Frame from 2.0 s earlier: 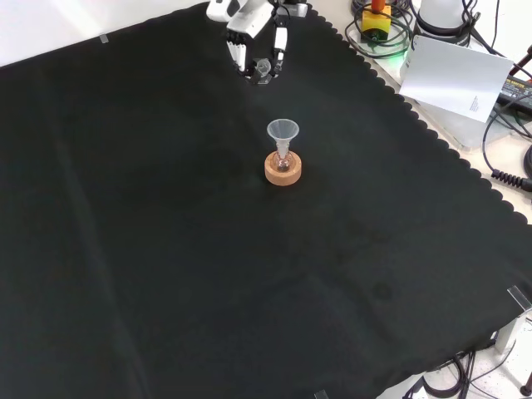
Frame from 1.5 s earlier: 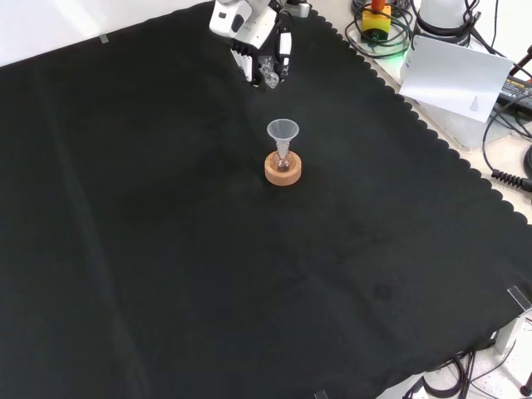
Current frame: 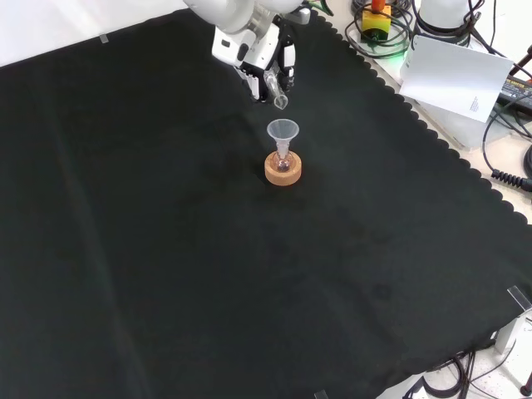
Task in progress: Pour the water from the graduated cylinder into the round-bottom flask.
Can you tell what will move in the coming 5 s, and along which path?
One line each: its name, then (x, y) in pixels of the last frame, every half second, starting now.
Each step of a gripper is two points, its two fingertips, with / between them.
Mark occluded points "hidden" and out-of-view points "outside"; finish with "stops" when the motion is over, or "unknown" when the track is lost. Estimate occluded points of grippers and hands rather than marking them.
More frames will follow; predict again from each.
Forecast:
clear graduated cylinder: (274, 86) (273, 92) (272, 93) (275, 96) (280, 102) (282, 103) (280, 98) (278, 93) (278, 93) (280, 97) (281, 101)
white and black robot gripper: (265, 96)/(283, 91) (264, 101)/(283, 95) (264, 102)/(282, 95) (267, 103)/(285, 96) (271, 106)/(289, 100) (272, 107)/(290, 101) (270, 102)/(289, 95) (269, 97)/(287, 90) (269, 97)/(287, 90) (270, 101)/(288, 94) (271, 104)/(289, 97)

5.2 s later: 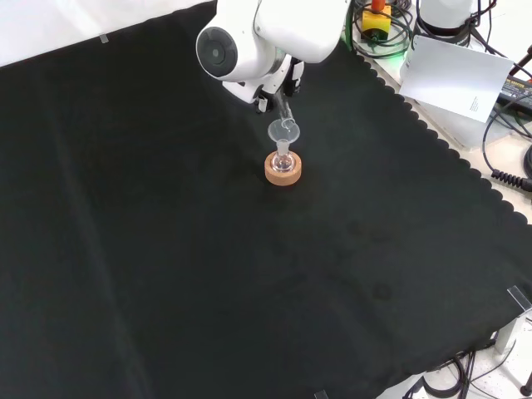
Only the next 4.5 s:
clear graduated cylinder: (282, 102) (281, 100) (279, 97) (279, 95) (283, 97) (287, 101) (287, 101) (283, 97) (277, 92) (270, 87)
white and black robot gripper: (271, 106)/(289, 99) (271, 105)/(289, 98) (270, 104)/(289, 98) (271, 104)/(289, 98) (275, 106)/(293, 99) (278, 107)/(295, 100) (278, 107)/(295, 101) (274, 105)/(292, 99) (268, 102)/(286, 96) (261, 99)/(280, 93)

